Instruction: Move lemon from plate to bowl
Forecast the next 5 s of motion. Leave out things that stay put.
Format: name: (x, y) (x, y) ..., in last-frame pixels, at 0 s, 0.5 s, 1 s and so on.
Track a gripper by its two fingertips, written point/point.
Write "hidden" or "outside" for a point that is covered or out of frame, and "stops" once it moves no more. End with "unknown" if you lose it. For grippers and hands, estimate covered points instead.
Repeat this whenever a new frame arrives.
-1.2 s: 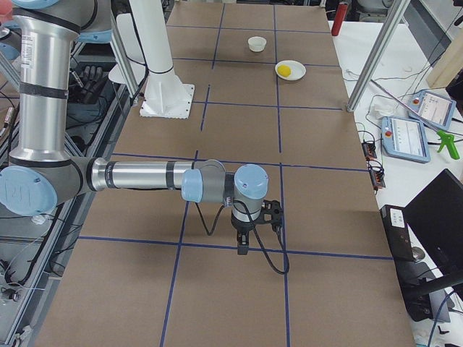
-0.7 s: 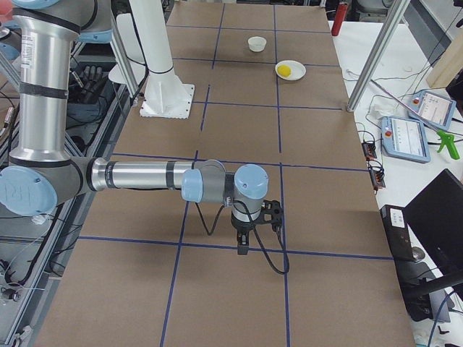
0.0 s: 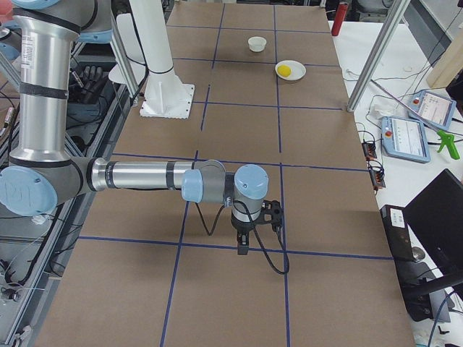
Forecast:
yellow lemon: (284, 70) (284, 70) (284, 70) (284, 70) (284, 70) (284, 71) (286, 69) (291, 59) (290, 42) (281, 35) (268, 32)
right gripper: outside (281, 30)/(289, 22) (282, 43)/(288, 35) (282, 60)/(288, 52) (282, 66)/(287, 58) (282, 71)/(286, 65) (284, 74)/(287, 68) (290, 65)/(292, 59) (291, 48)/(292, 41) (281, 41)/(282, 34) (269, 38)/(269, 31)

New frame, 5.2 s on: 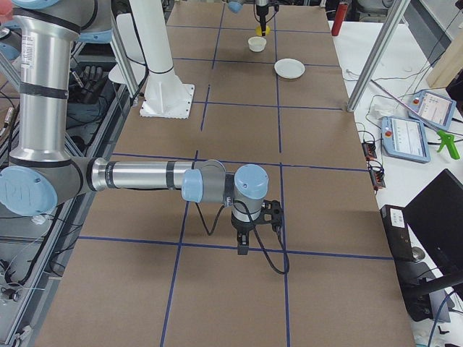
yellow lemon: (263, 30) (258, 37) (257, 40) stops
right gripper: (263, 36)/(263, 30) (259, 41)/(258, 36) (258, 42)/(258, 36) (258, 42)/(258, 35) (262, 30)/(261, 24) (264, 22)/(264, 16) outside outside outside outside outside

